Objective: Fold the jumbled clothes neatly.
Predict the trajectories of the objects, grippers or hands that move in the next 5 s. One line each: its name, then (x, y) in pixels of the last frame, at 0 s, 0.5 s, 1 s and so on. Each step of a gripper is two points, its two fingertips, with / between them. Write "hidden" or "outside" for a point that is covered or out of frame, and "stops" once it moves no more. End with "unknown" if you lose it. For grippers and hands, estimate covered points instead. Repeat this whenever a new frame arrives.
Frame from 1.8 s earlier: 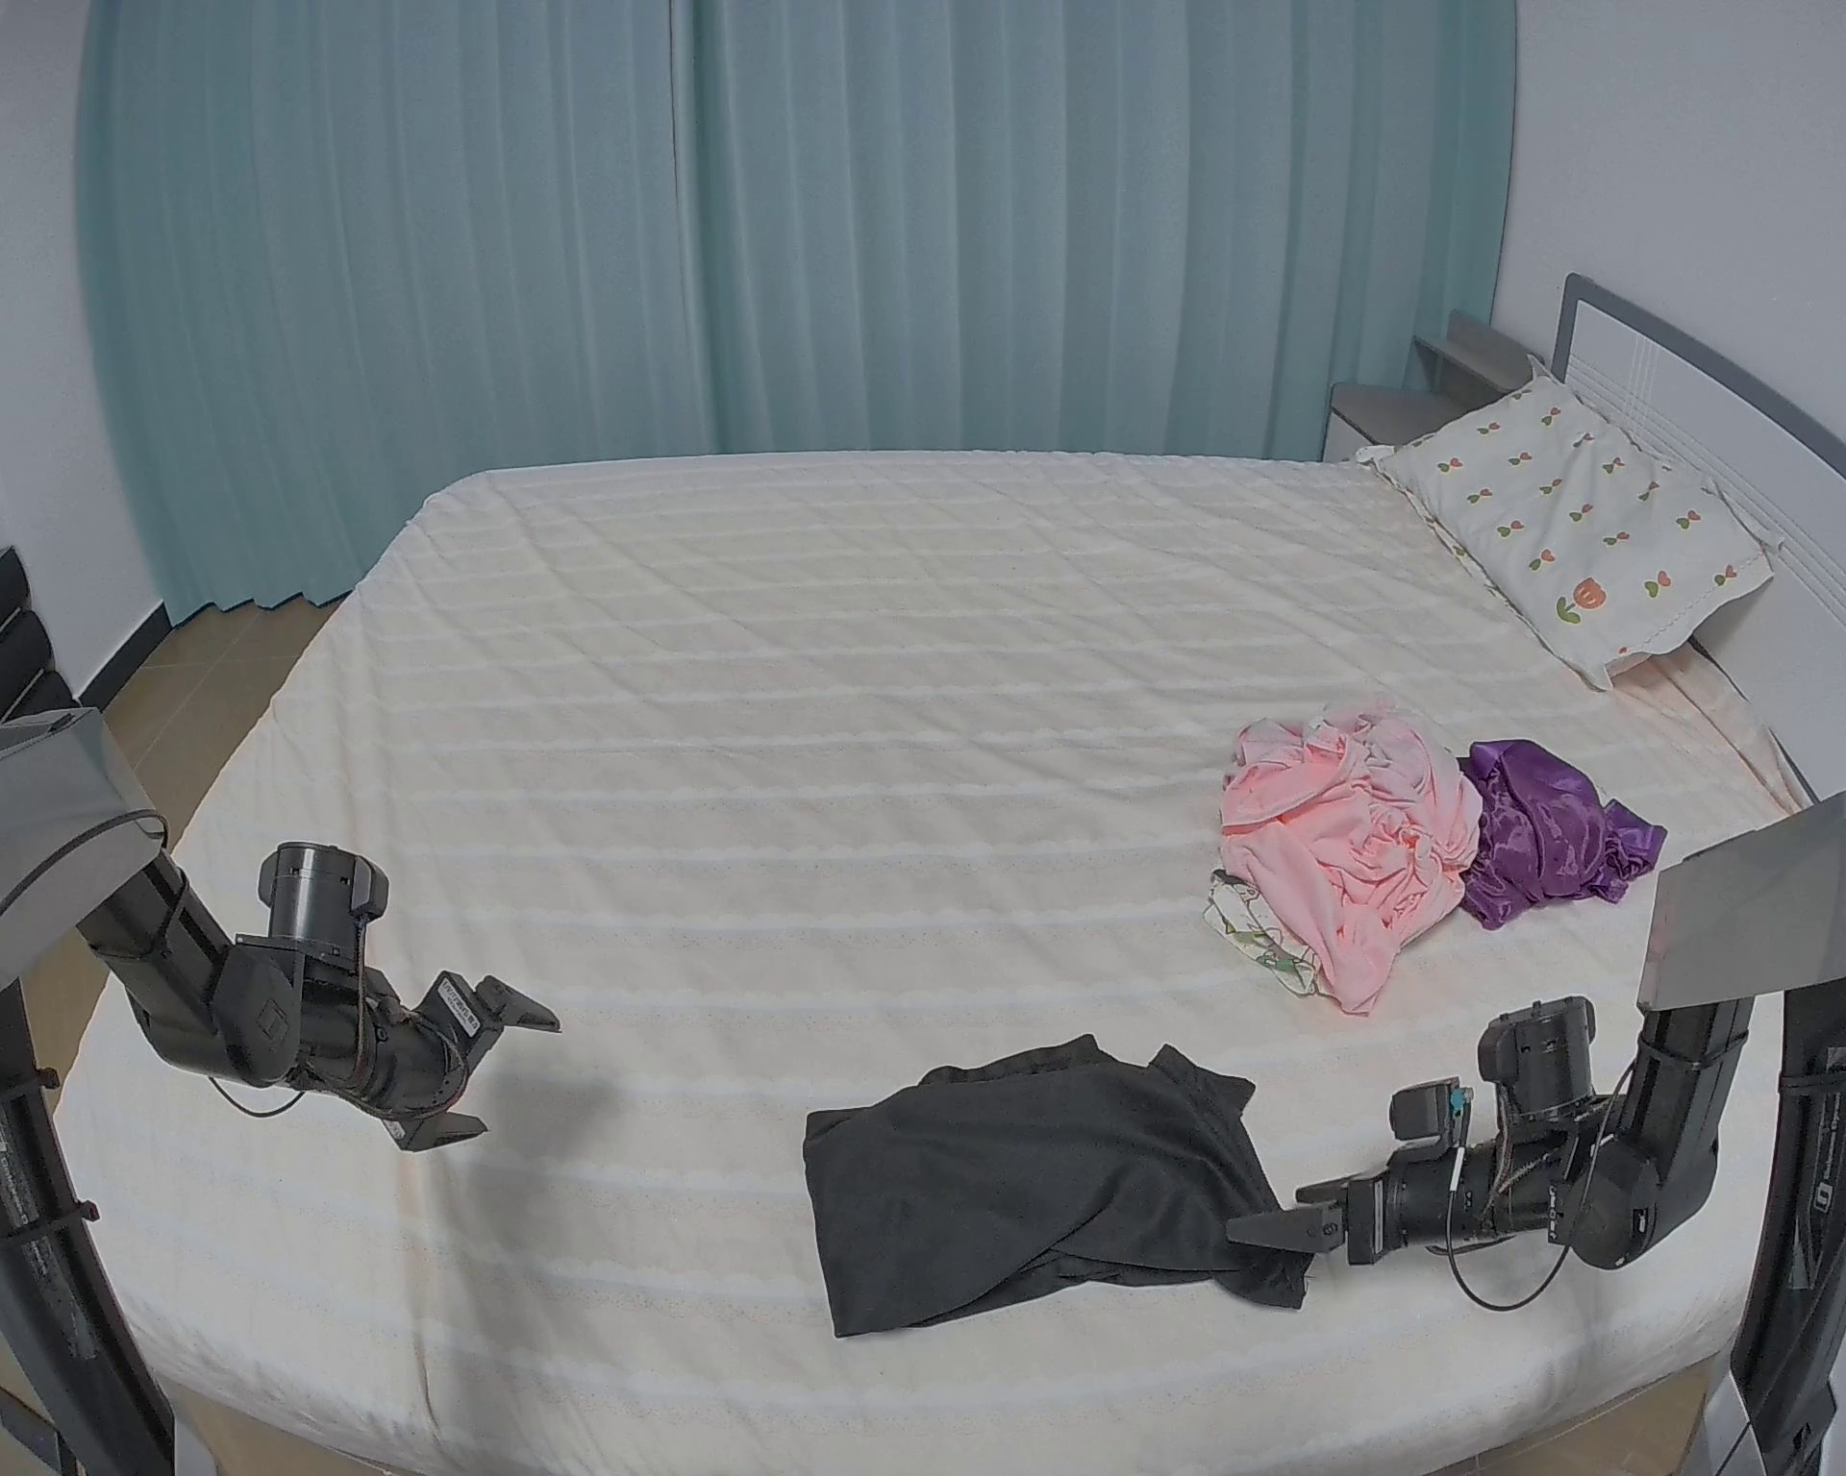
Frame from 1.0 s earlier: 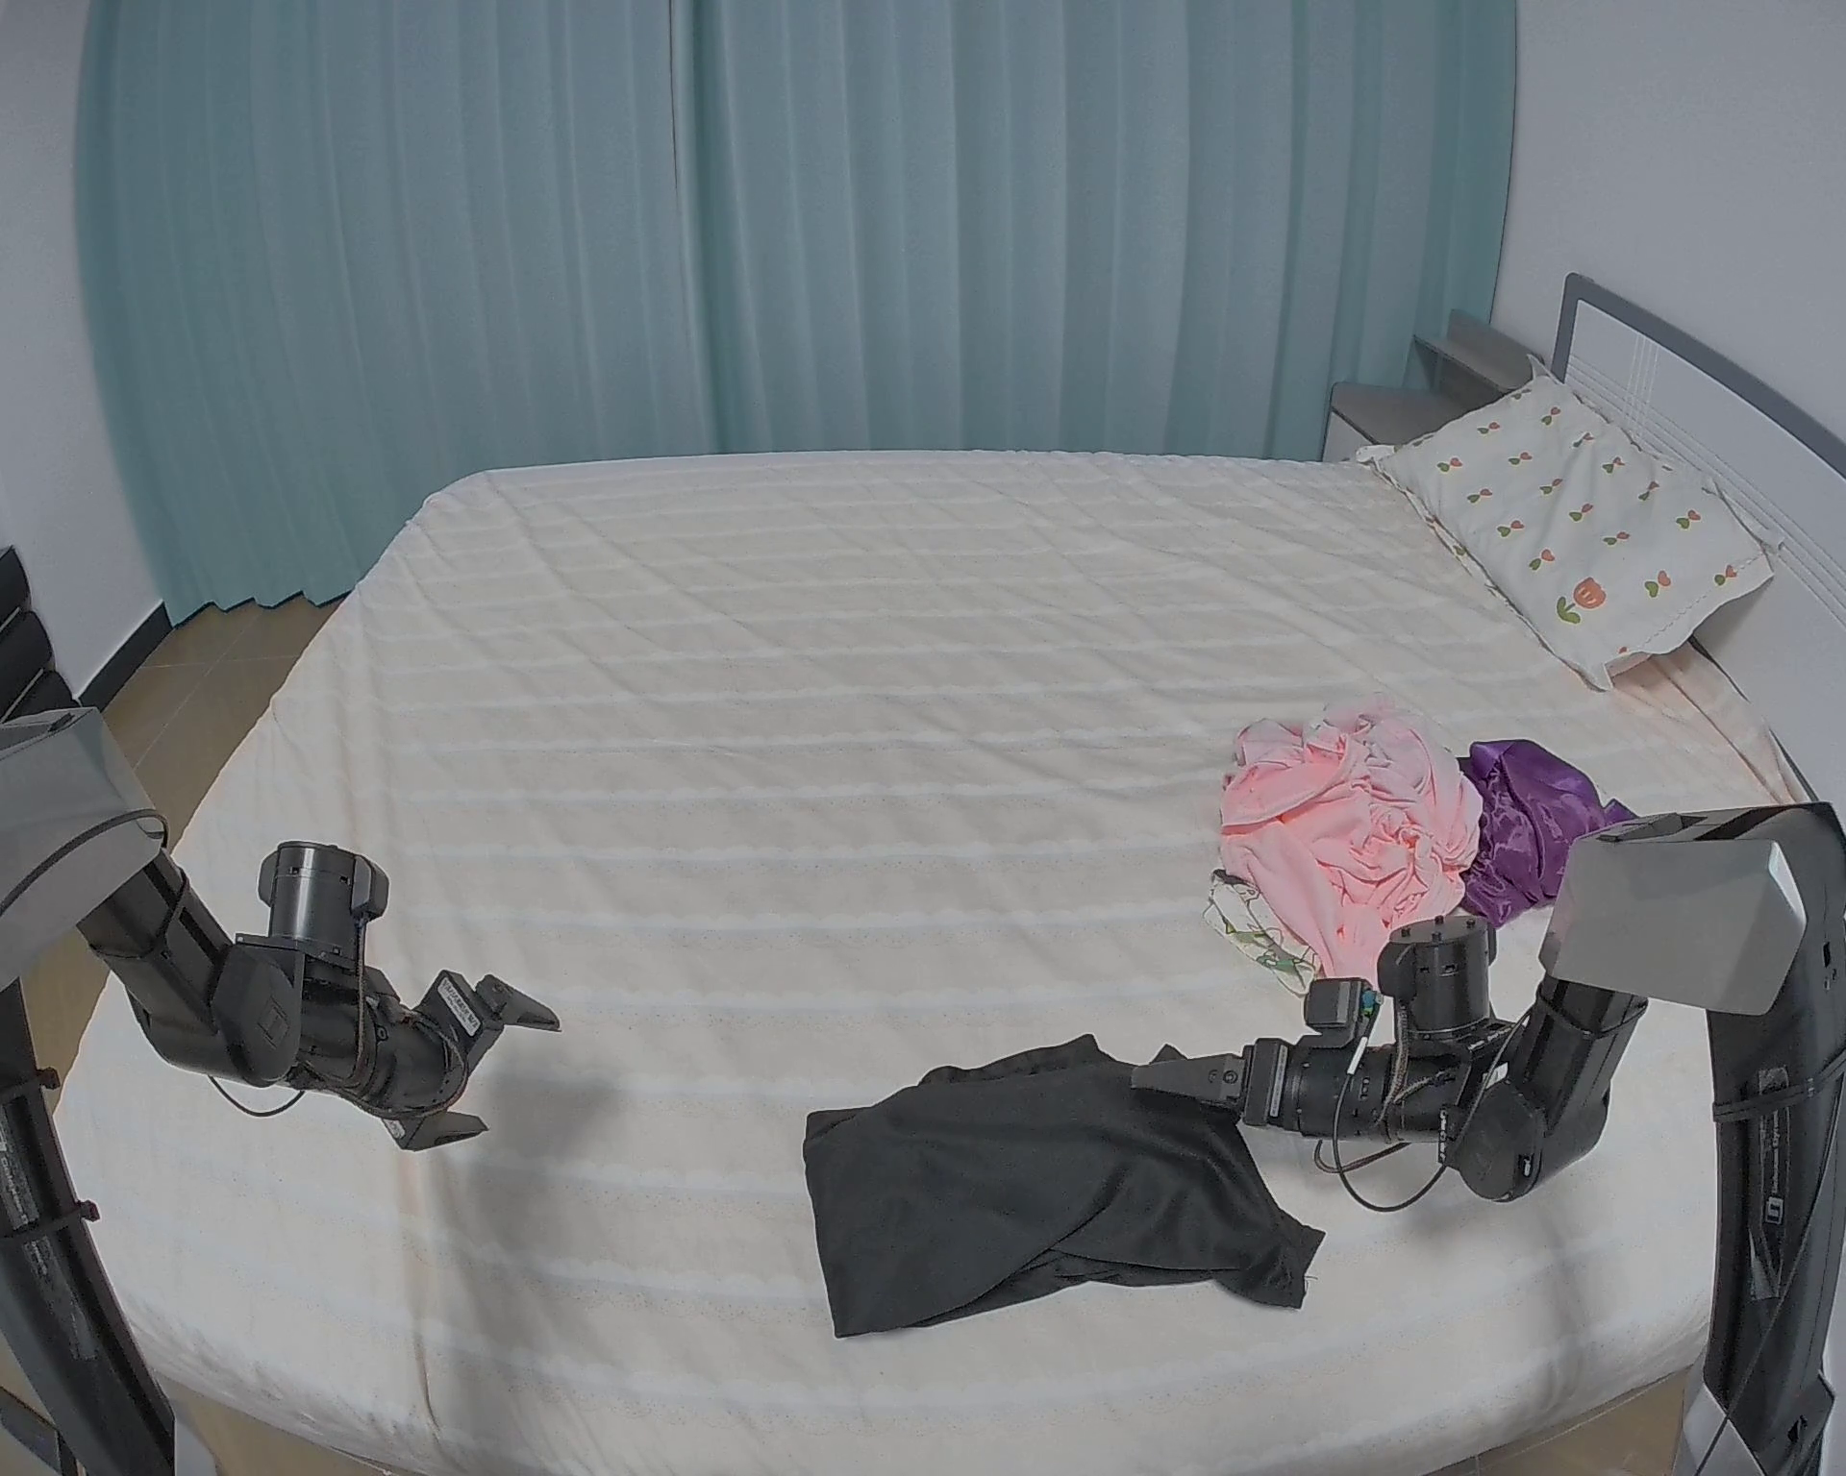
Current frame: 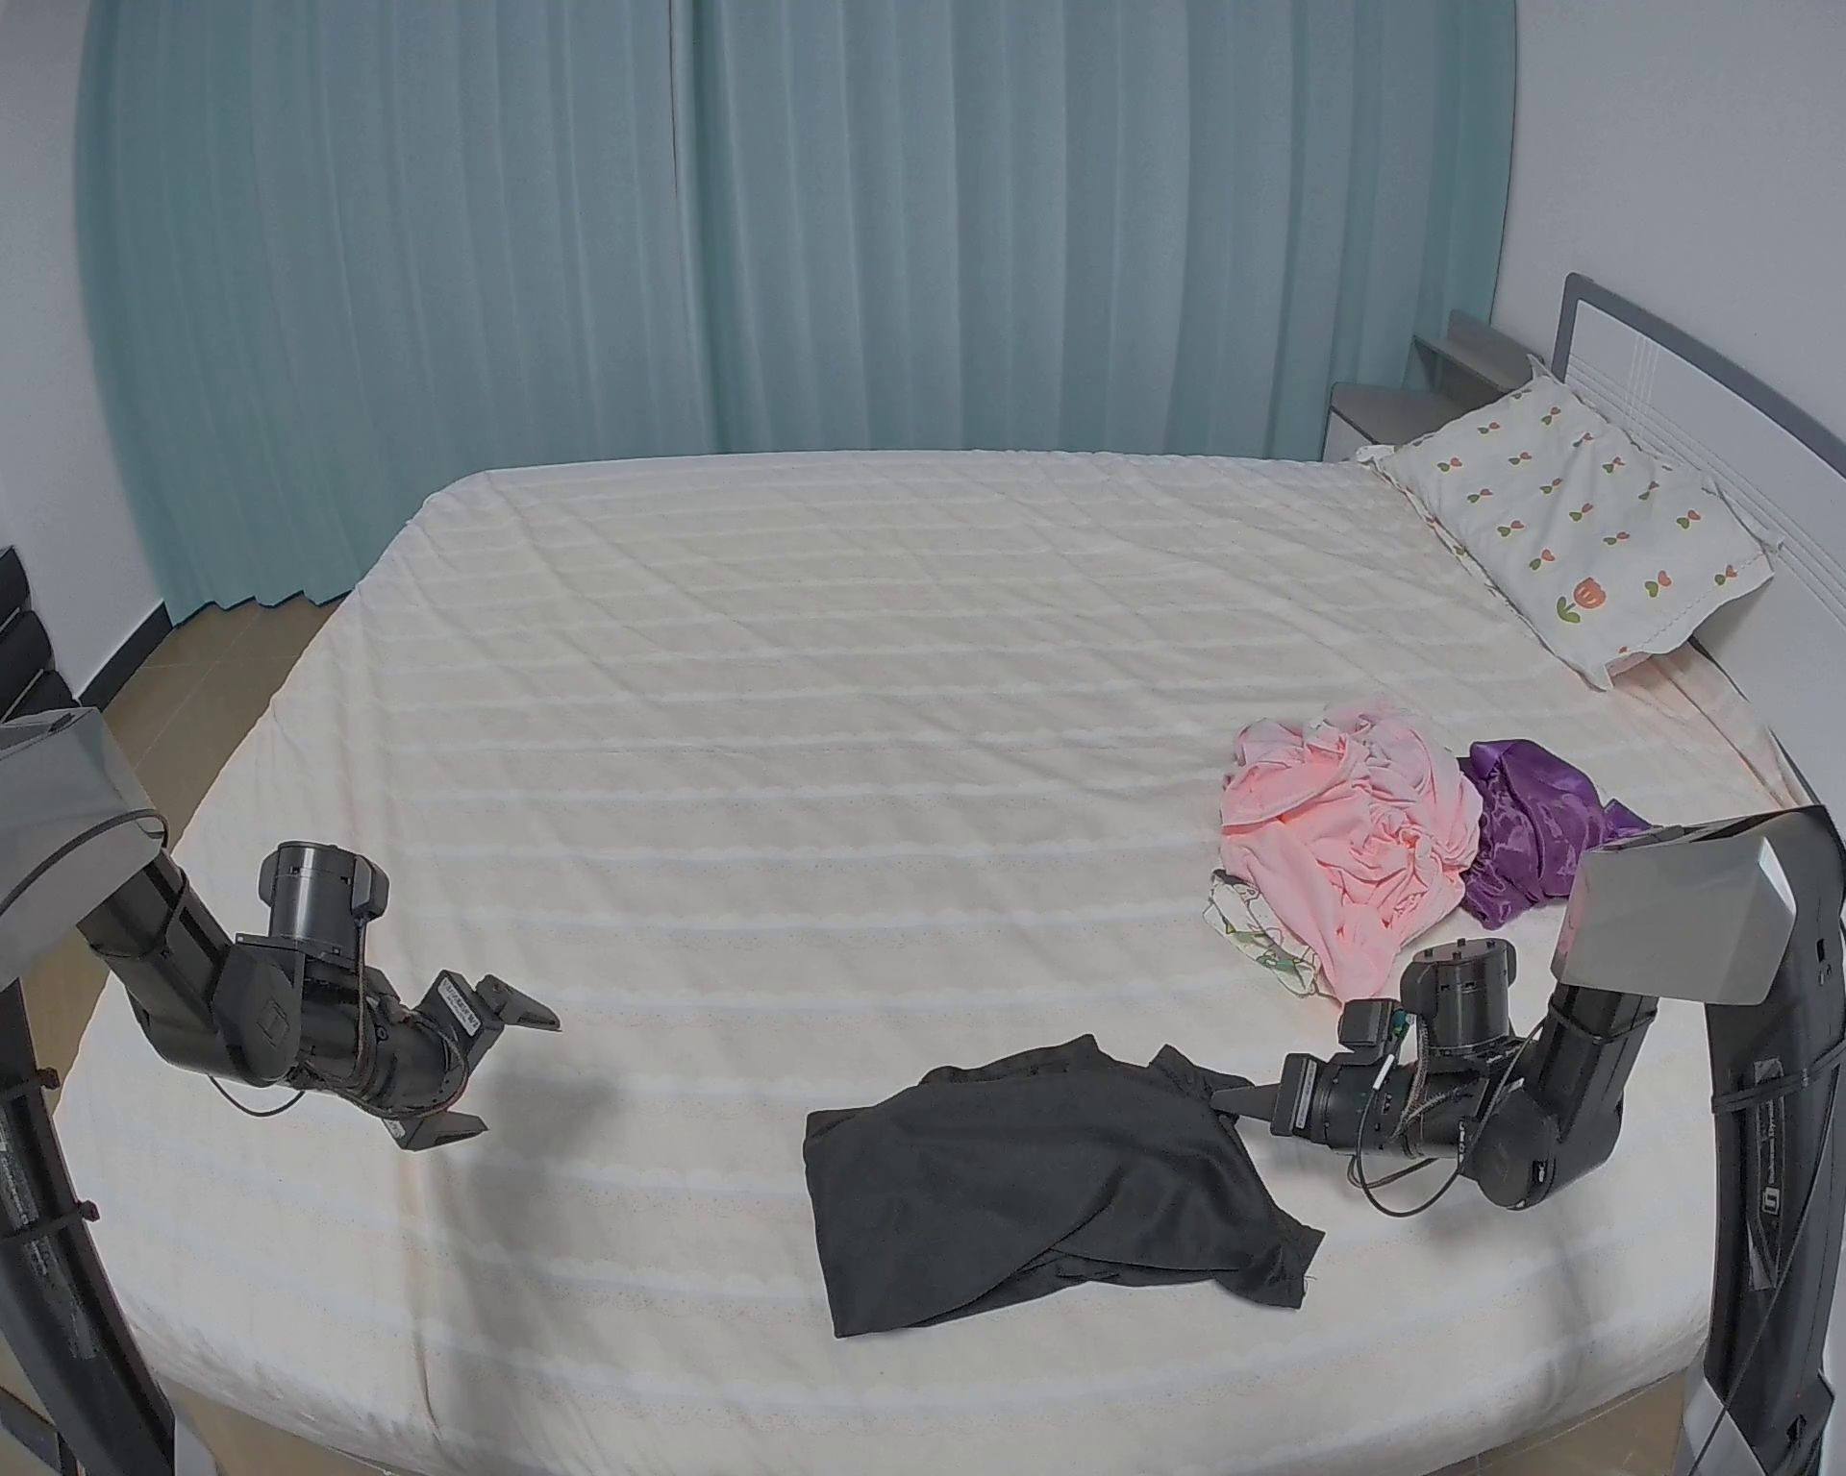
robot's right gripper: (1216, 1095)/(1220, 1097) (1235, 1094)/(1239, 1095) (1213, 1112)/(1243, 1117) (1191, 1113)/(1241, 1120) (1243, 1108)/(1247, 1109) (1272, 1097)/(1276, 1098) (1252, 1064)/(1306, 1080) (1183, 1033)/(1261, 1046) (1036, 1076)/(1124, 1072) (1057, 1021)/(1140, 1046) (1154, 976)/(1227, 1016)

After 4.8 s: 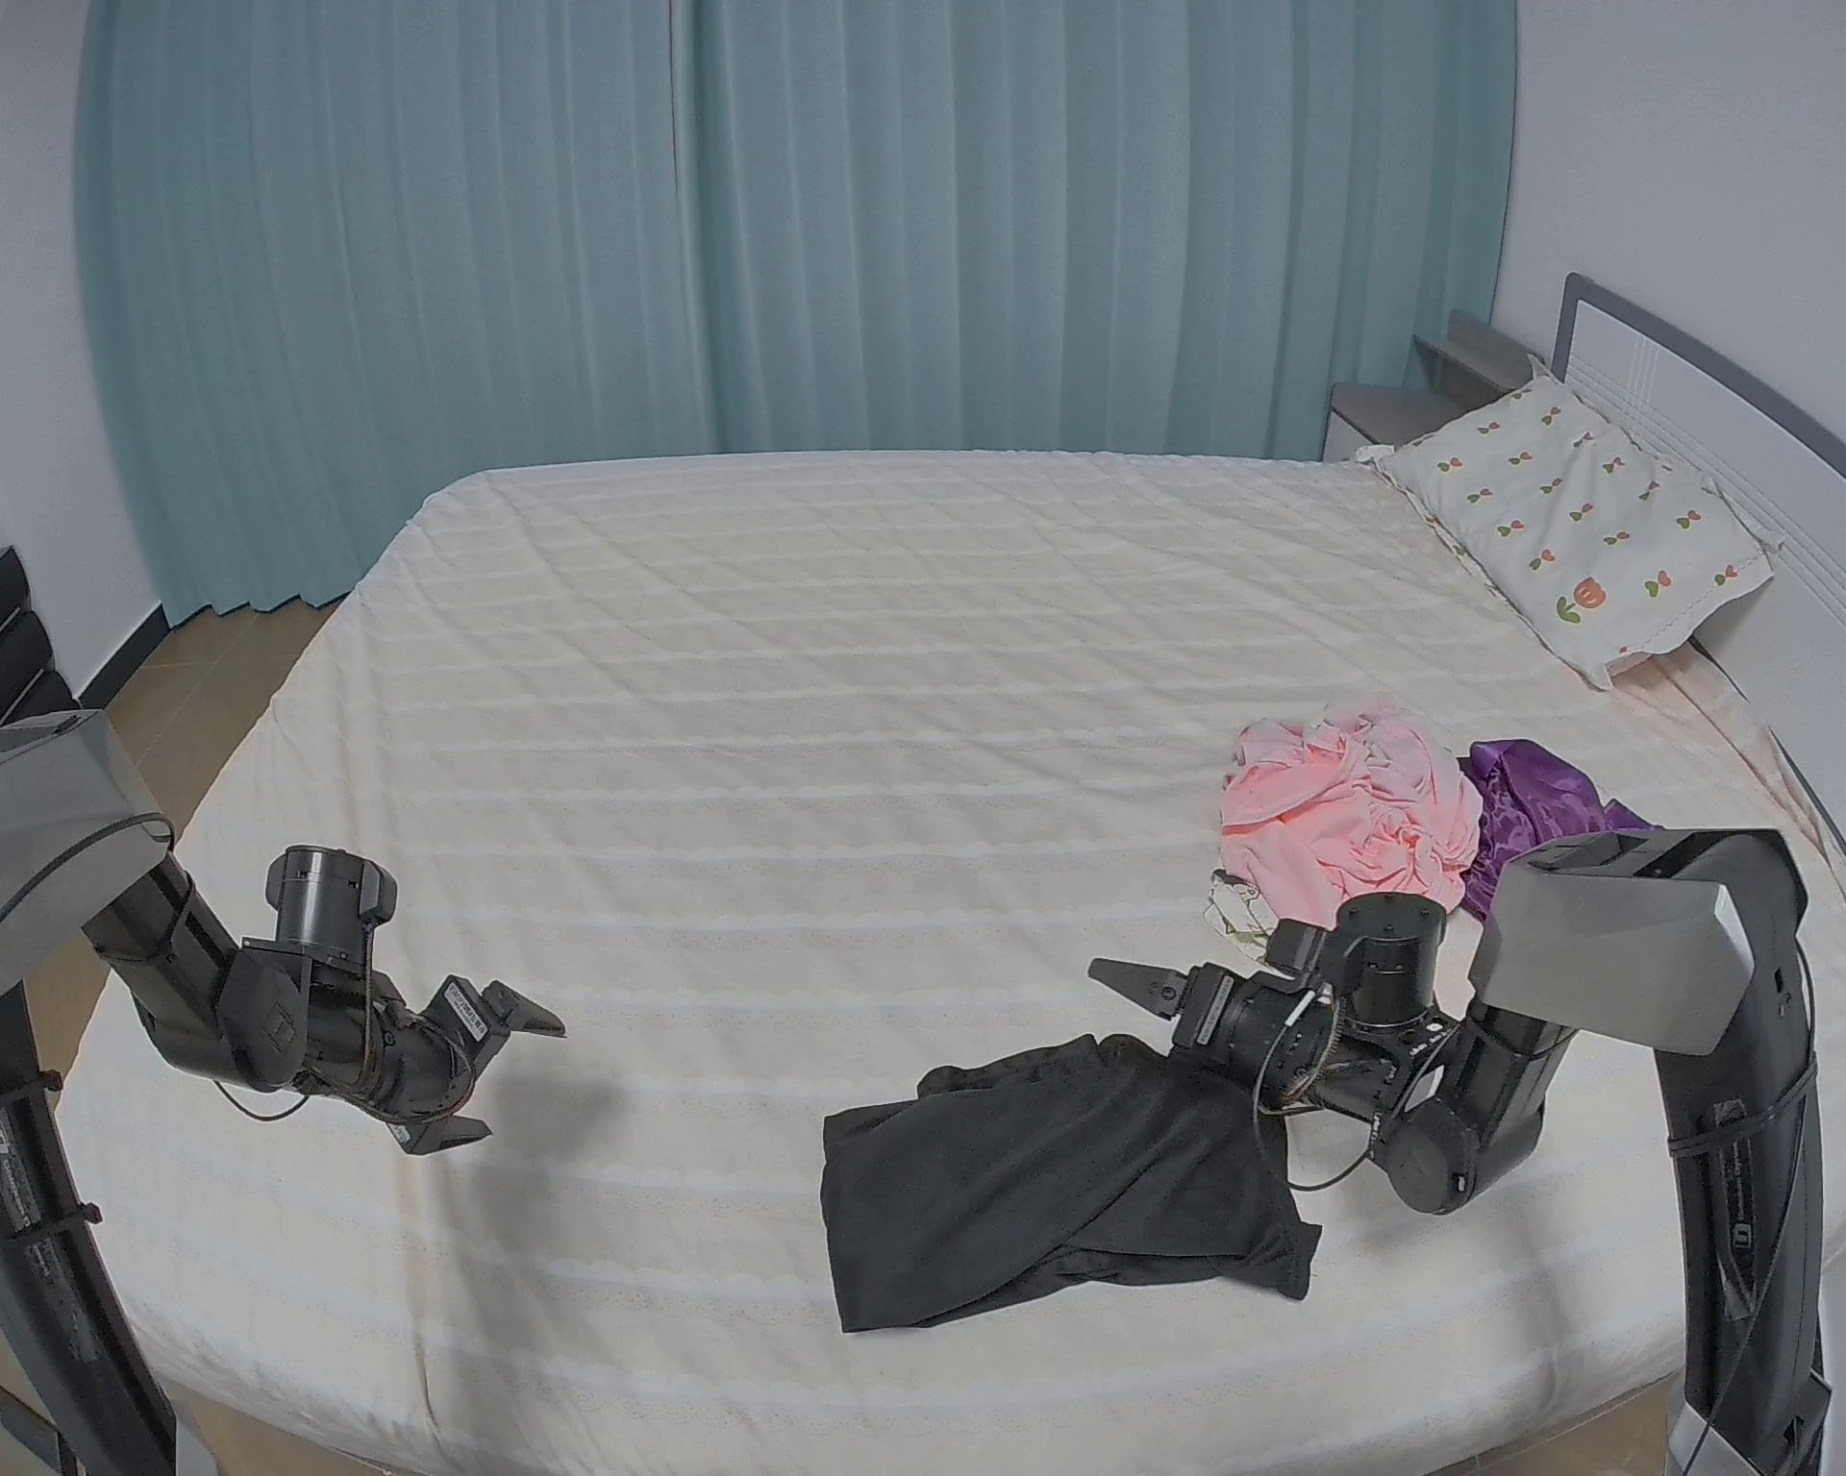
black garment: (1056, 1176) (1007, 1182) (956, 1192) (923, 1202) (923, 1202) (924, 1202) (925, 1202) (937, 1208) (934, 1220) (929, 1234) (929, 1240)
robot's left gripper: (491, 1127)/(562, 1029) (561, 1148)/(645, 1053) (621, 1188)/(725, 1108) (655, 1213)/(774, 1176) (686, 1256)/(812, 1231) (751, 1255)/(761, 1253) (732, 1254)/(742, 1252) (695, 1241)/(705, 1239) (672, 1237)/(682, 1235) (671, 1245)/(689, 1240) (612, 1239)/(726, 1197)
robot's right gripper: (1104, 963)/(1179, 999) (1210, 987)/(1277, 1033) (1212, 1017)/(1279, 1062) (1209, 1025)/(1276, 1070) (1209, 1027)/(1276, 1072) (1210, 1029)/(1277, 1074) (1211, 1040)/(1278, 1085) (1211, 1045)/(1278, 1090) (1211, 1046)/(1278, 1091) (1208, 1048)/(1276, 1093) (1146, 1164)/(1232, 1174)

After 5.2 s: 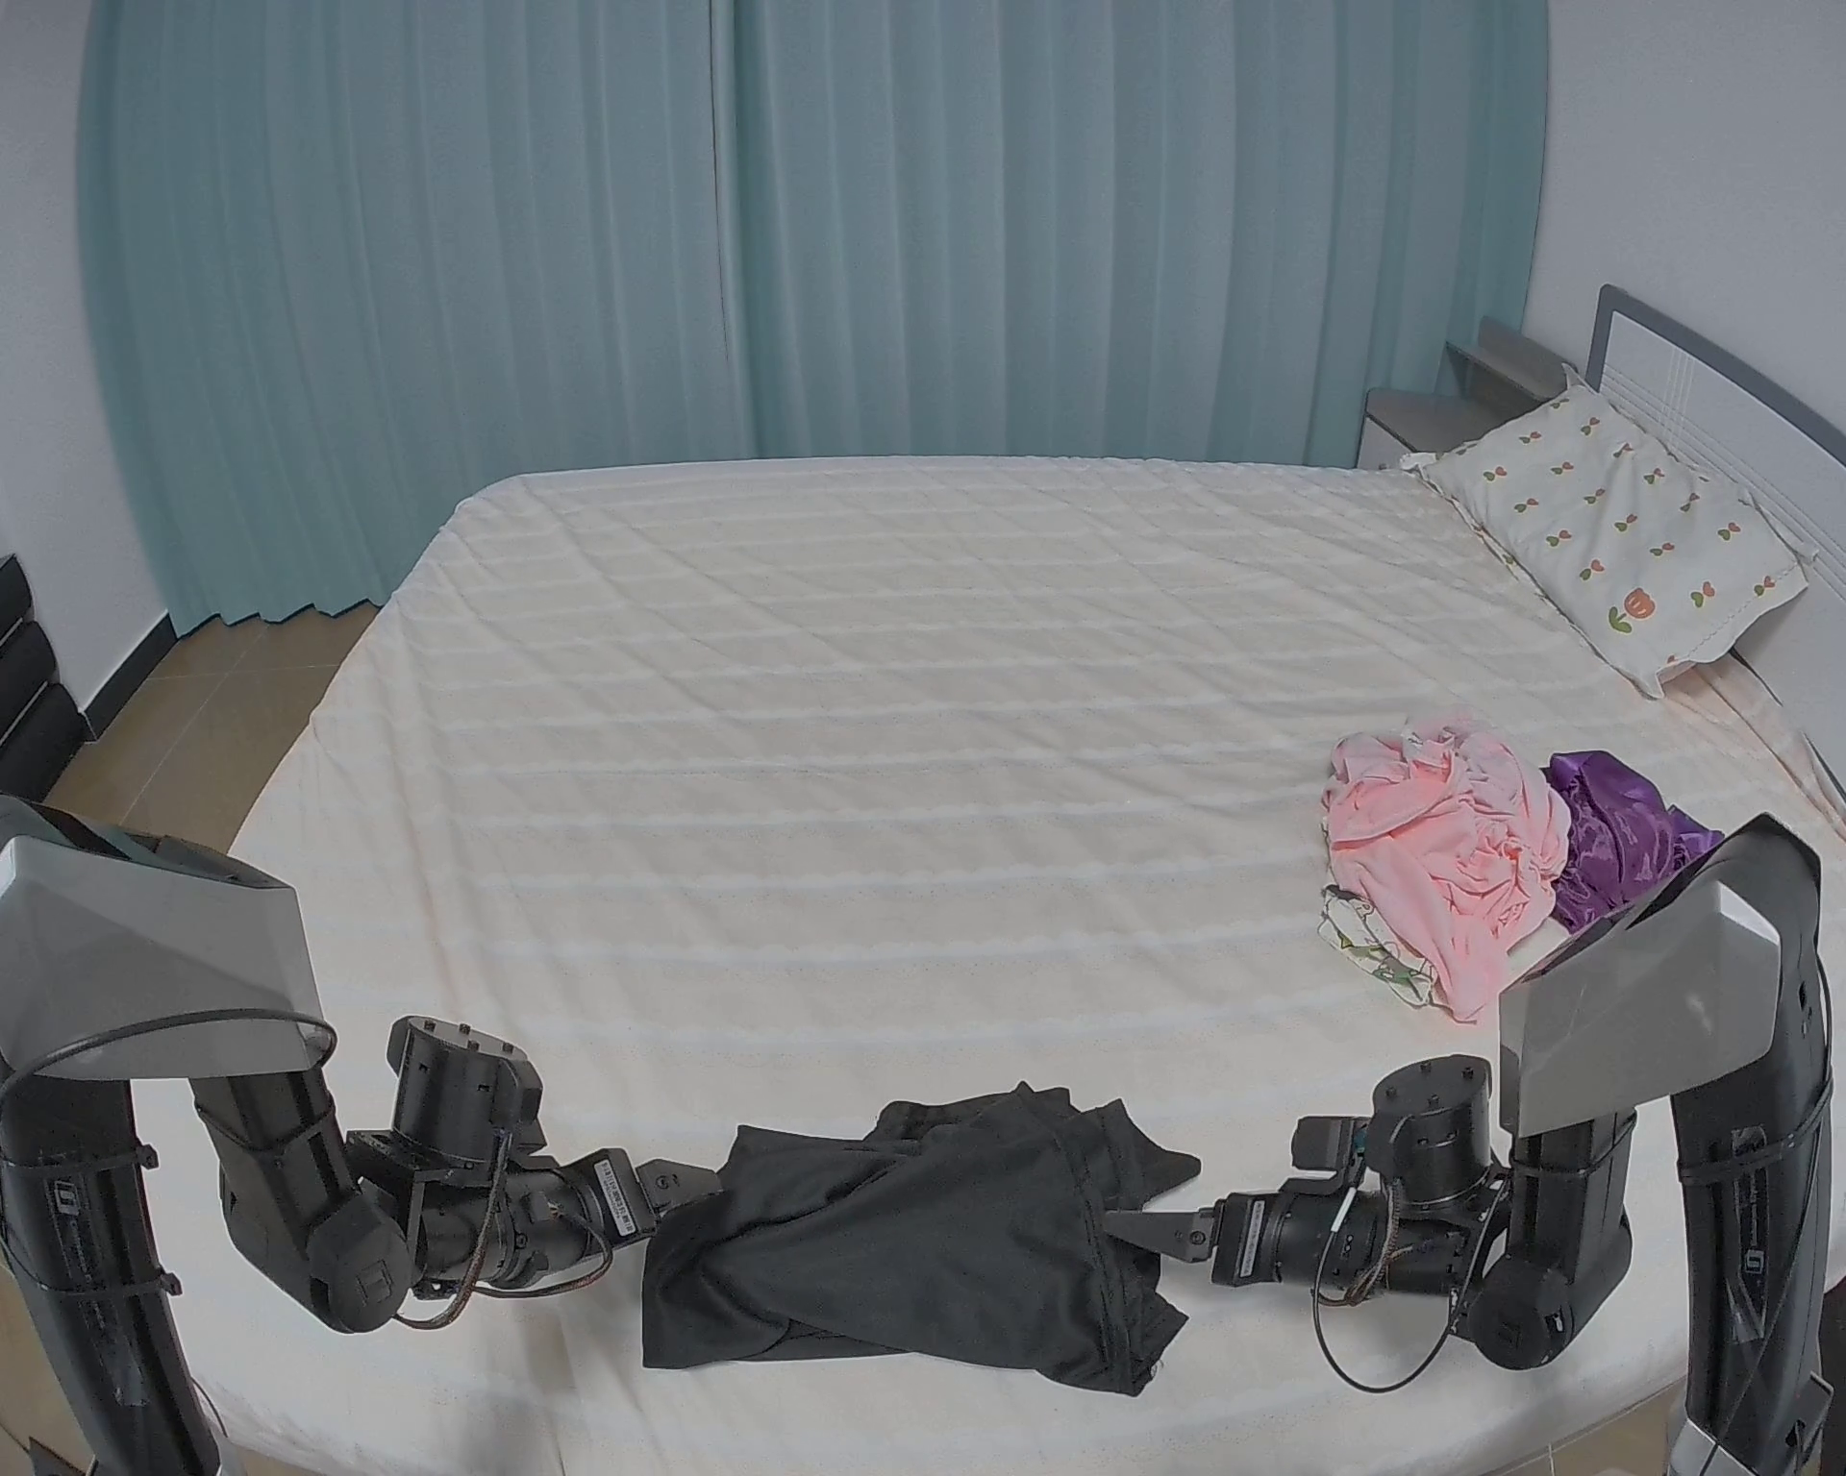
black garment: (929, 1240) (929, 1217) (929, 1195) (929, 1173) stops
robot's left gripper: (604, 1227)/(714, 1181) (607, 1225)/(717, 1179) (606, 1220)/(714, 1173) (605, 1221)/(713, 1173) (604, 1221)/(713, 1174) (604, 1222)/(712, 1175) (606, 1226)/(713, 1174) (607, 1225)/(714, 1172) (607, 1225)/(714, 1172) (607, 1225)/(714, 1172) (609, 1196)/(714, 1140)
robot's right gripper: (1110, 1217)/(1201, 1213) (1073, 1251)/(1167, 1230) (1094, 1246)/(1121, 1240) (1152, 1272)/(1157, 1270) (1164, 1305)/(1194, 1290) (1098, 1143)/(1189, 1127) (995, 1020)/(1087, 1037) (1014, 1038)/(1046, 1043) (1082, 1019)/(1087, 1020) (1099, 1014)/(1104, 1016) (1071, 1019)/(1168, 1044)

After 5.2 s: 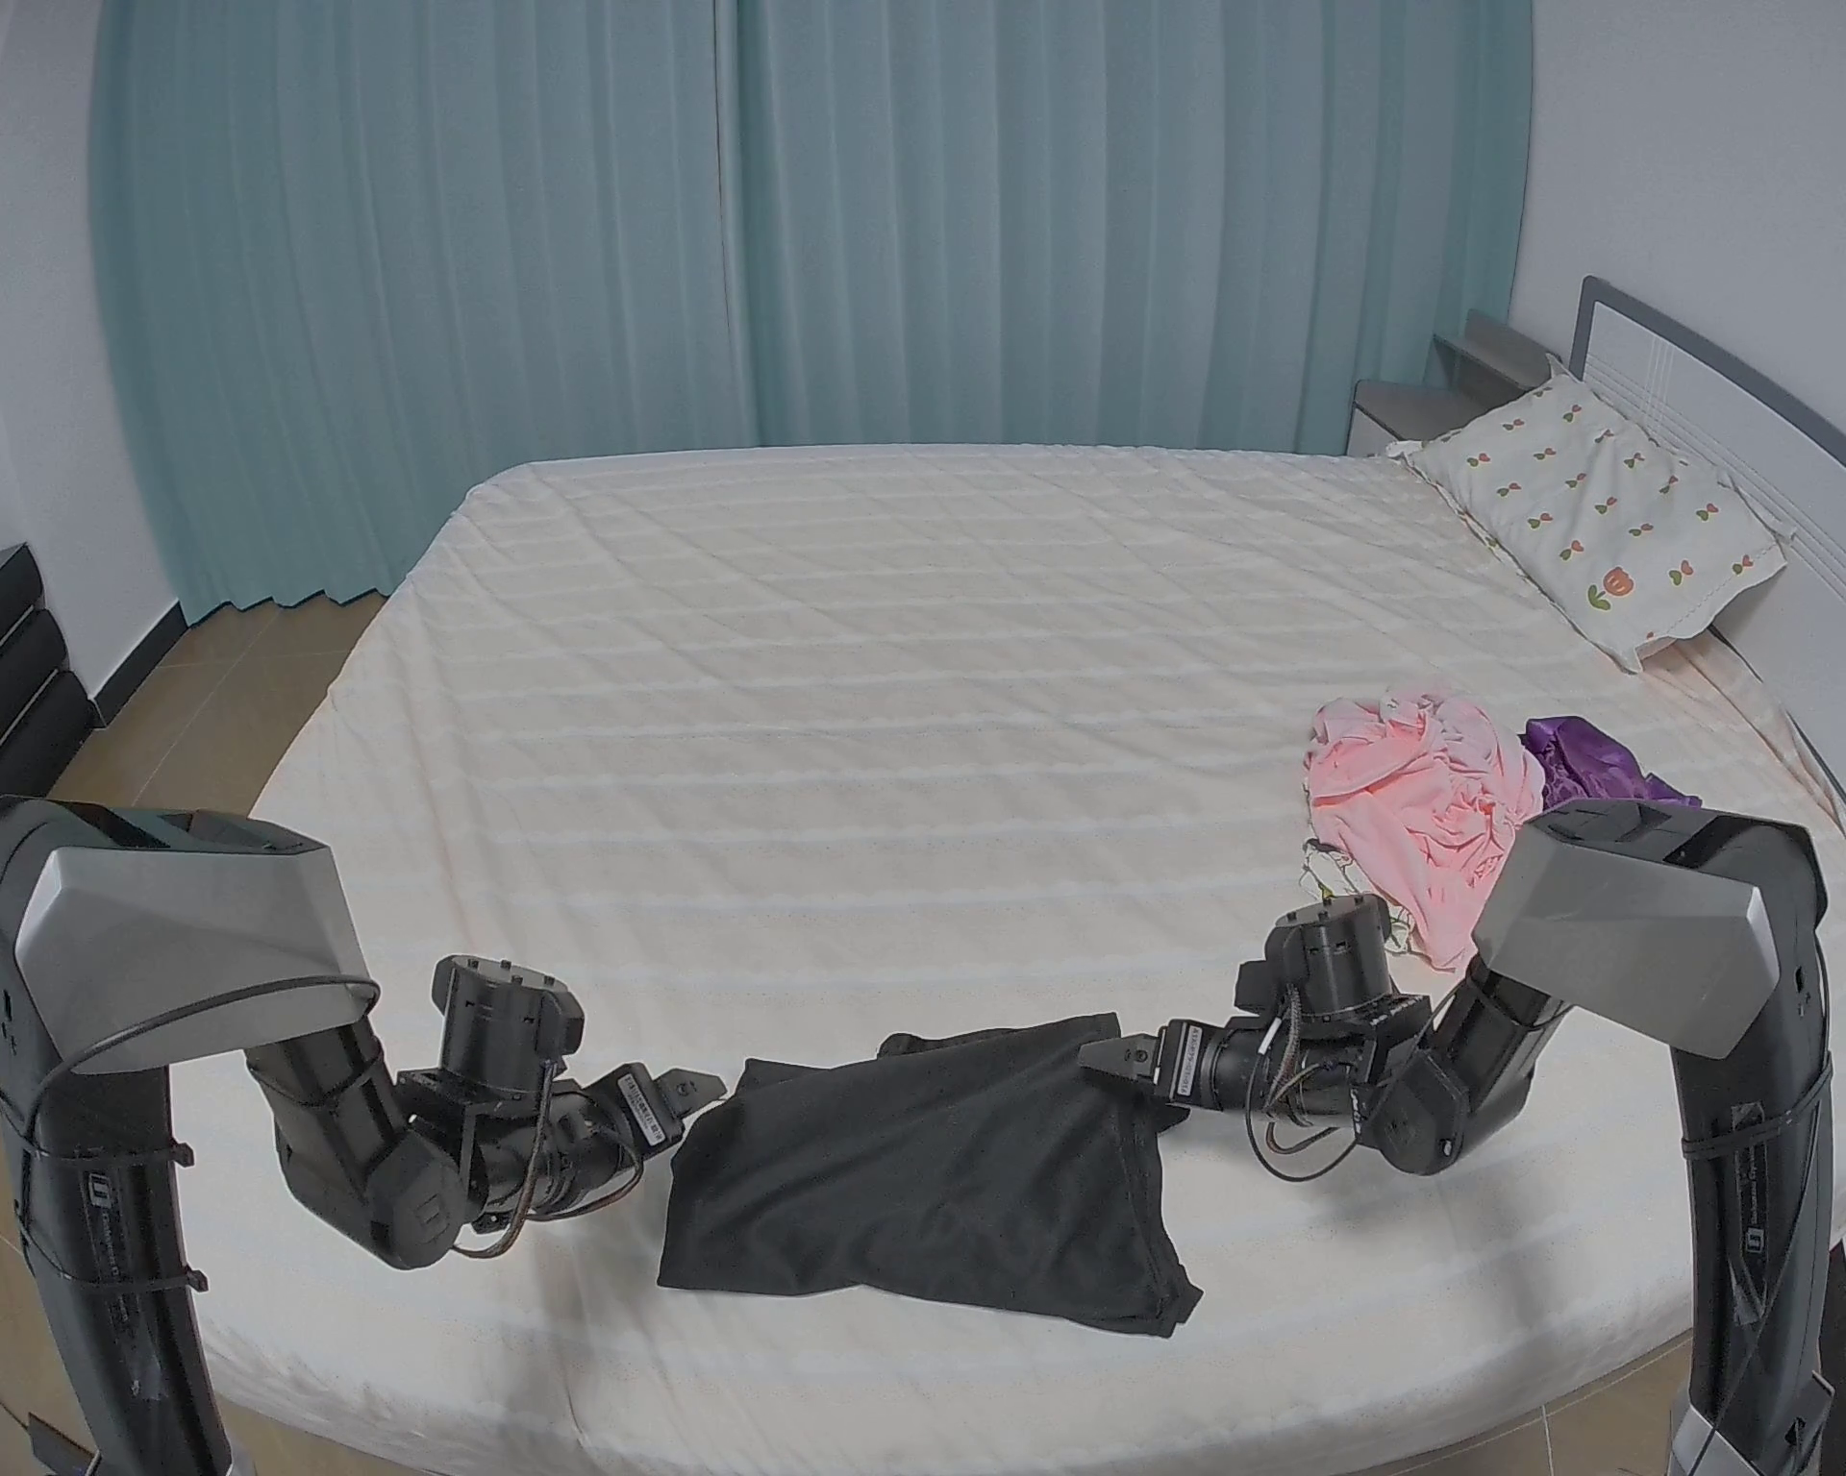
robot's left gripper: (618, 1144)/(723, 1084) (672, 1116)/(772, 1080) (712, 1097)/(718, 1094) (708, 1097)/(714, 1094) (707, 1100)/(714, 1097) (666, 1121)/(755, 1085) (591, 1044)/(700, 985) (455, 1054)/(566, 988) (224, 1096)/(328, 1049) (9, 1170)/(98, 1153) (8, 1219)/(102, 1208)
robot's right gripper: (1089, 1051)/(1186, 1073) (1084, 1181)/(1187, 1182) (1089, 1263)/(1195, 1244) (1160, 1277)/(1167, 1274) (1184, 1311)/(1192, 1308) (1149, 1317)/(1220, 1288) (1202, 1231)/(1314, 1198) (1412, 1098)/(1521, 1081) (1634, 1155)/(1715, 1122) (1706, 1228)/(1791, 1175) (1747, 1223)/(1836, 1162)

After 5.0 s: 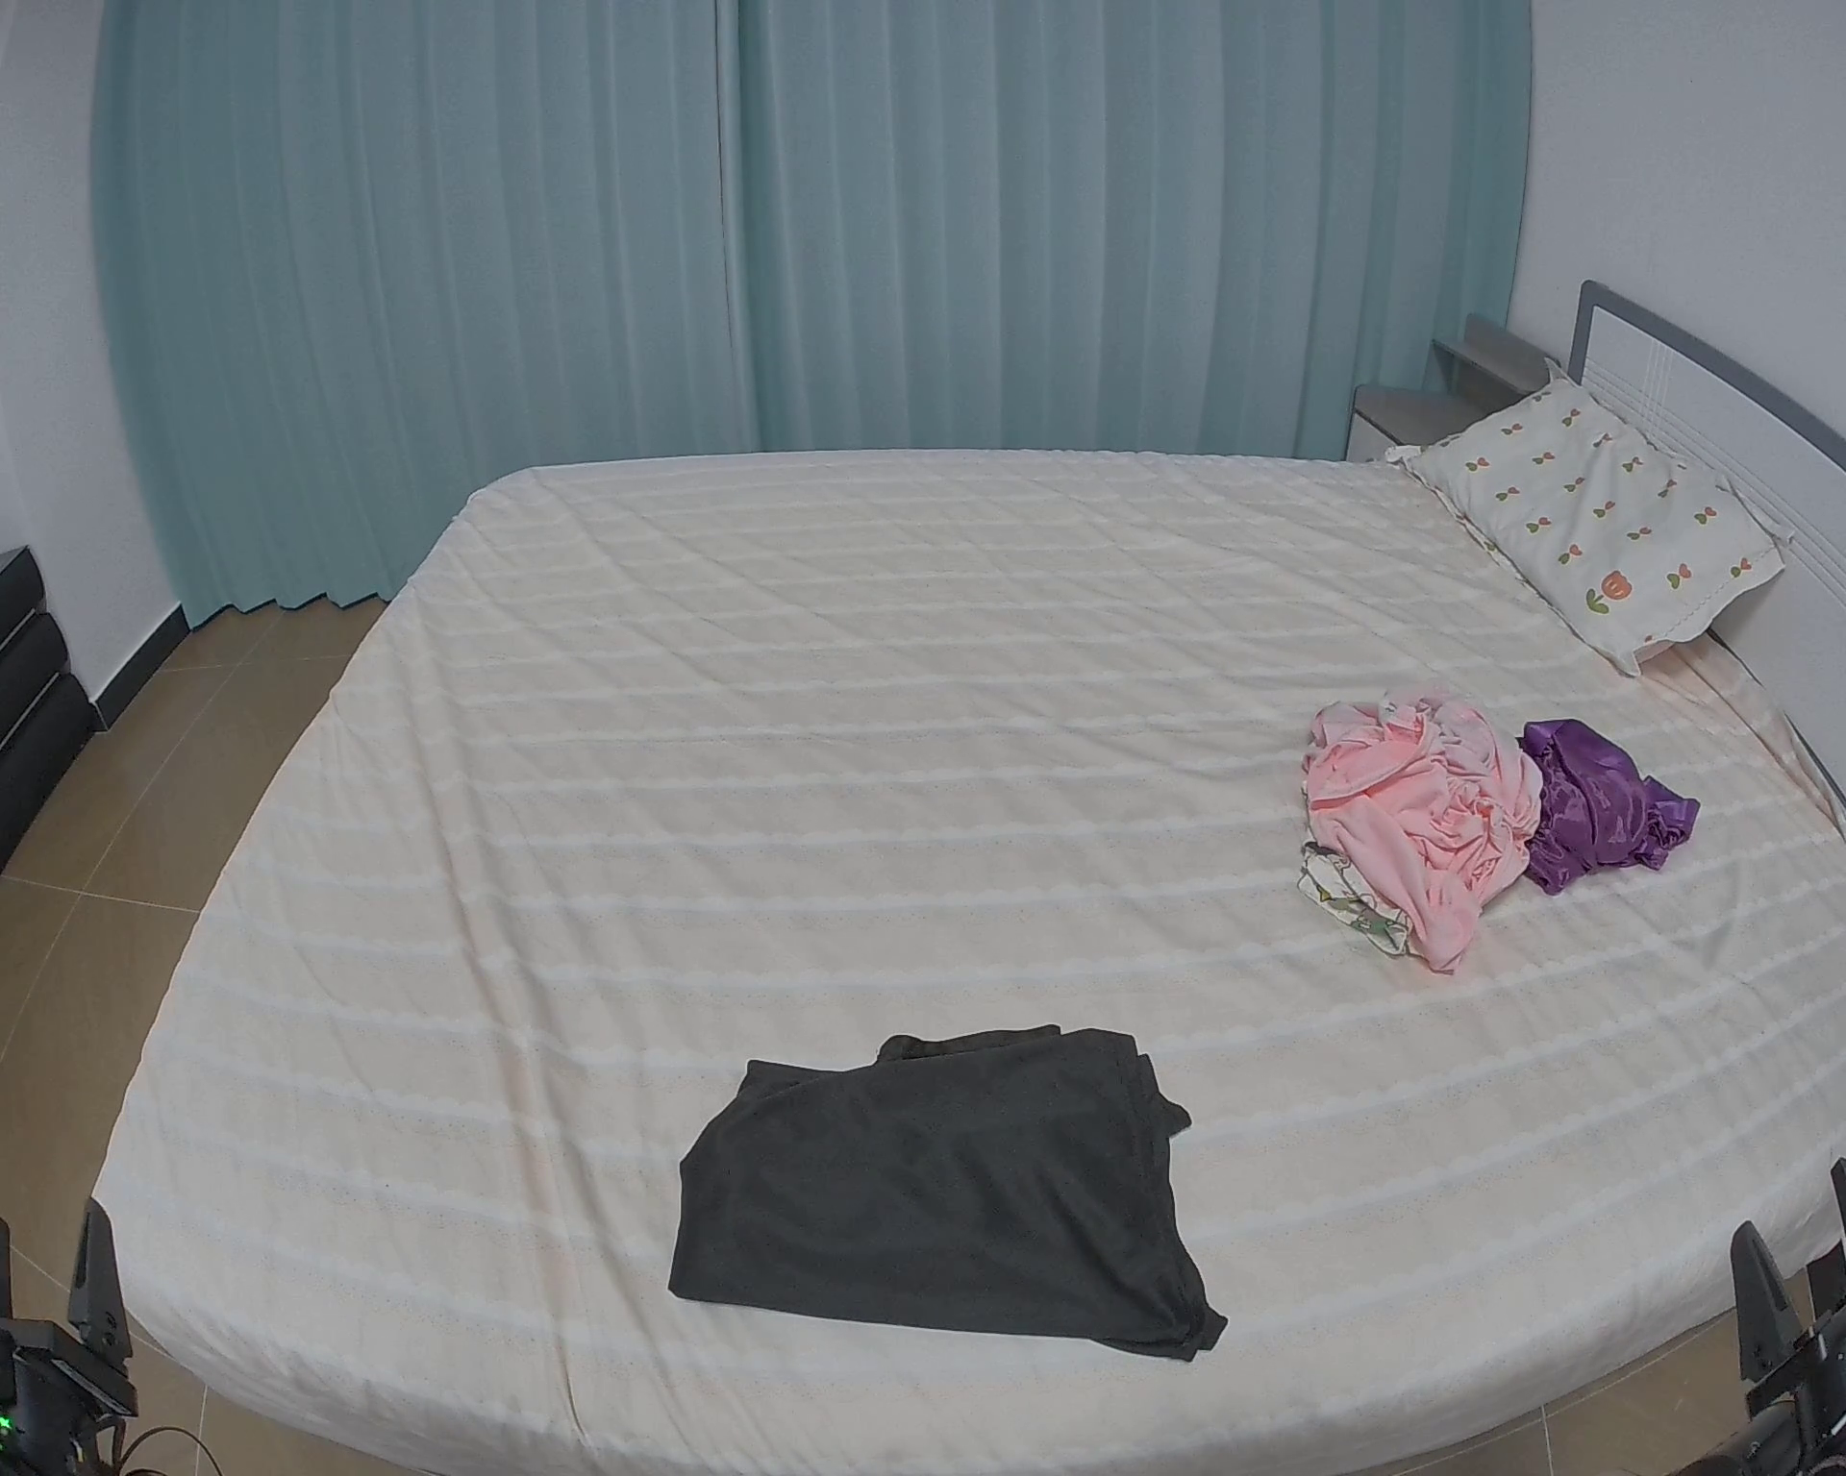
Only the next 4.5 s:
robot's left gripper: (8, 1219)/(102, 1208) (49, 1206)/(170, 1256) (30, 1205)/(151, 1246) (97, 1232)/(233, 1313) stops
robot's right gripper: (1747, 1223)/(1836, 1162) (1716, 1267)/(1815, 1178) (1725, 1258)/(1821, 1172) (1725, 1259)/(1821, 1172) (1729, 1253)/(1819, 1174) (1721, 1263)/(1817, 1174) (1718, 1265)/(1815, 1176) stops

